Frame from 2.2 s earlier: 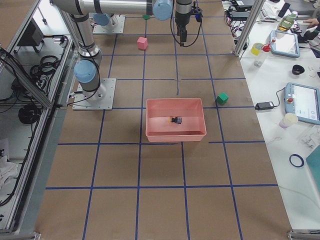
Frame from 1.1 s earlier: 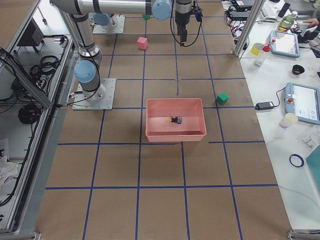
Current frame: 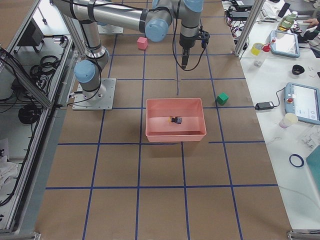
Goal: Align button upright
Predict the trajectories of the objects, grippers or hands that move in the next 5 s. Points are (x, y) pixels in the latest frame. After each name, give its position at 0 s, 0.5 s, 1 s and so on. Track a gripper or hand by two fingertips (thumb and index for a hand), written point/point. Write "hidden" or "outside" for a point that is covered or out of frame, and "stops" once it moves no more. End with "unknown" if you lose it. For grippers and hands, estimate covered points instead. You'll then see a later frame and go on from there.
yellow-capped black push button: (175, 120) (175, 120) (175, 120) (175, 120) (175, 120) (175, 120) (175, 120) (176, 120) (177, 120) (179, 117) (187, 99)
human hand: (308, 26)/(303, 22) (308, 26)/(303, 22) (308, 26)/(303, 22) (308, 26)/(303, 22) (308, 26)/(303, 22) (308, 26)/(303, 22) (308, 26)/(302, 21) (306, 25)/(299, 20) (298, 18)/(292, 16) (291, 11)/(287, 12) (291, 11)/(287, 12)
robot's right gripper: (185, 55)/(184, 67) (181, 82)/(178, 94) (174, 96)/(170, 108) (174, 103)/(170, 114) (171, 110)/(169, 122) (170, 111)/(170, 123) (171, 114)/(171, 126) (170, 116)/(170, 127) (170, 120)/(169, 126) (173, 119)/(173, 124) (179, 111)/(179, 116)

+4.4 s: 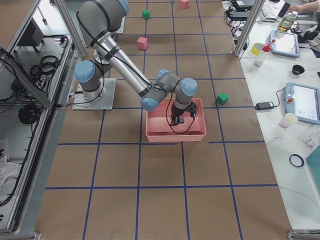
yellow-capped black push button: (178, 120) (186, 101) (193, 83) (195, 70) (192, 61) (189, 53) (187, 49) stops
human hand: (291, 11)/(286, 12) (291, 11)/(287, 12) (292, 11)/(287, 12) (293, 13)/(289, 11) (295, 15)/(292, 10) (297, 18)/(295, 9) (297, 20)/(297, 10) (297, 20)/(297, 11) (297, 20)/(297, 13) stops
robot's left gripper: outside outside outside outside outside outside outside outside outside outside (178, 5)/(179, 11)
robot's right gripper: (172, 120)/(172, 125) (178, 113)/(178, 118) (189, 88)/(189, 93) (189, 57)/(189, 61) (186, 50)/(185, 53) (184, 49)/(183, 52) (183, 49)/(183, 53) (185, 44)/(184, 52) (184, 40)/(184, 48) (184, 40)/(184, 50) (183, 45)/(181, 56)

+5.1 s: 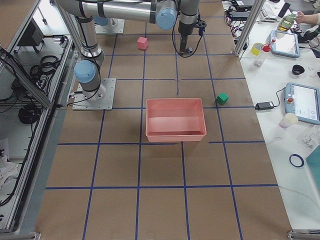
yellow-capped black push button: (187, 50) (187, 50) (187, 50) (187, 50) (187, 50) (187, 50) (188, 49) (189, 47) (190, 45) (183, 45) (177, 46)
robot's left gripper: (179, 9)/(180, 15) (184, 22)/(185, 29) (183, 35)/(182, 42) (180, 44)/(180, 51) (182, 47)/(182, 53) (185, 47)/(185, 54) (186, 49)/(186, 53) (187, 48)/(187, 51) (188, 42)/(189, 45) (179, 40)/(181, 43) (175, 44)/(178, 46)
robot's right gripper: (182, 45)/(181, 55) (180, 41)/(179, 51) (176, 36)/(177, 45) stops

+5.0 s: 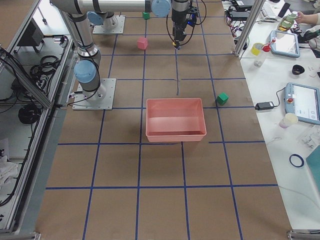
robot's left gripper: (175, 44)/(178, 46) (177, 46)/(181, 48) (178, 49)/(182, 50) (177, 48)/(181, 49) (177, 48)/(181, 49) (175, 47)/(182, 49) (177, 38)/(185, 41) (183, 19)/(187, 21) outside/(181, 4) outside outside

